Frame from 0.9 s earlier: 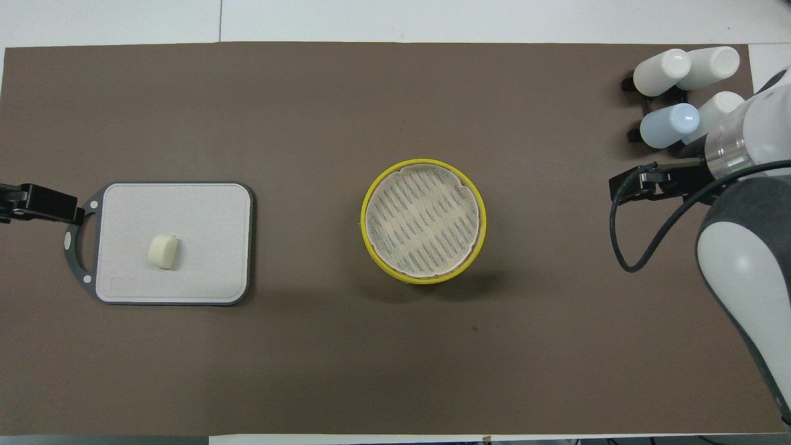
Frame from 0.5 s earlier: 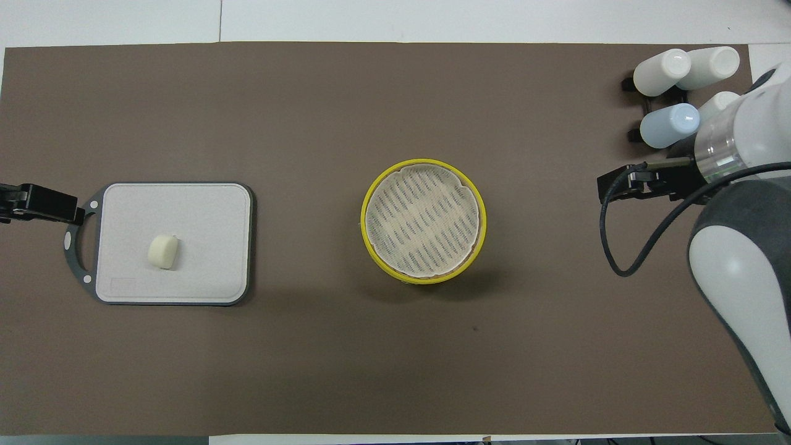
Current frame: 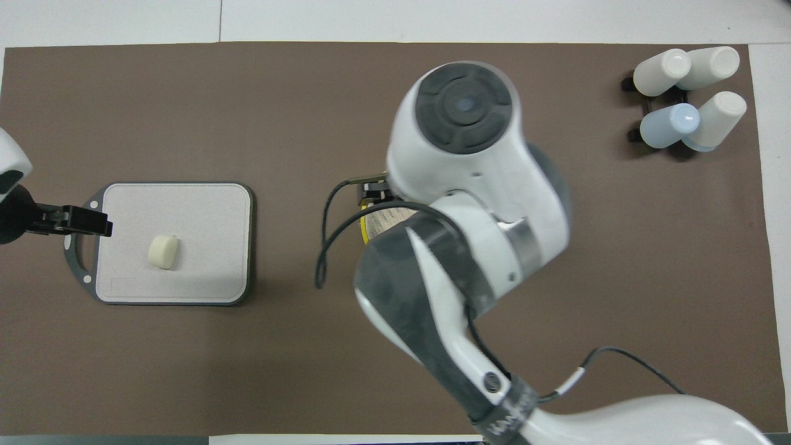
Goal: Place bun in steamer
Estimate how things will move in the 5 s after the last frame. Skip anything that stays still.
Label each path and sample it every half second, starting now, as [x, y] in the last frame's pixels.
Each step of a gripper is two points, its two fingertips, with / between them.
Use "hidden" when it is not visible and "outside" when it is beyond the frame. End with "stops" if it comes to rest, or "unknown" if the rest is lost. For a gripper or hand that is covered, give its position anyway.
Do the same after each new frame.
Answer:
small white bun: [163, 251] [163, 251] [163, 251] [165, 241] [168, 220] hidden hidden [417, 226] hidden hidden hidden
yellow-rimmed woven steamer lid: [424, 220] [424, 220] [424, 220] [453, 207] [545, 179] [634, 172] [644, 171] [632, 171] [490, 200] [428, 214] [426, 218]
robot's left gripper: [101, 226]/[42, 227] [172, 260]/[128, 254] [180, 256]/[146, 250] [171, 253]/[160, 251] [214, 191]/[201, 193] [399, 208]/[388, 212] [416, 223]/[404, 227] [382, 201]/[338, 217] [213, 187]/[160, 210] [115, 194]/[57, 211] [77, 208]/[11, 215]
robot's right gripper: [440, 194]/[383, 199] [383, 212]/[334, 216] [380, 227]/[351, 230] [370, 228]/[366, 228] [497, 198]/[493, 200] [558, 199]/[553, 201] [567, 199]/[562, 202] [566, 200]/[561, 202] [405, 209]/[400, 210] [366, 230]/[361, 231] [367, 230]/[363, 231]

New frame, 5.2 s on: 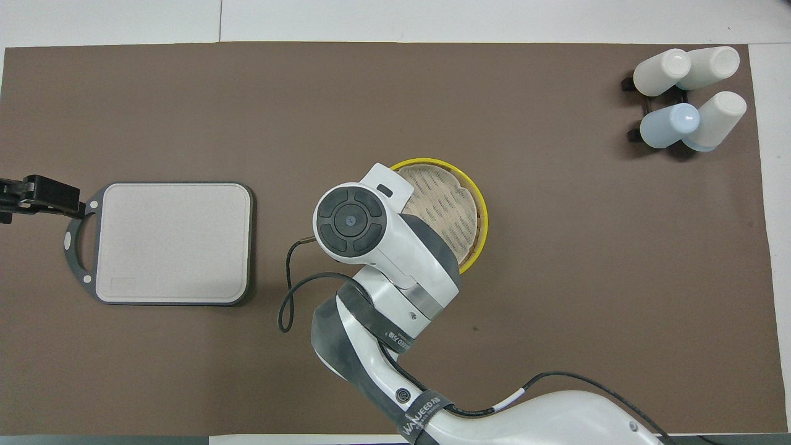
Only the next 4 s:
robot's right gripper: [367, 232]/[362, 232] [366, 231]/[362, 232] [369, 225]/[350, 227] [390, 216]/[342, 220] [545, 193]/[484, 189] [671, 226]/[603, 226] [713, 216]/[646, 214] stops

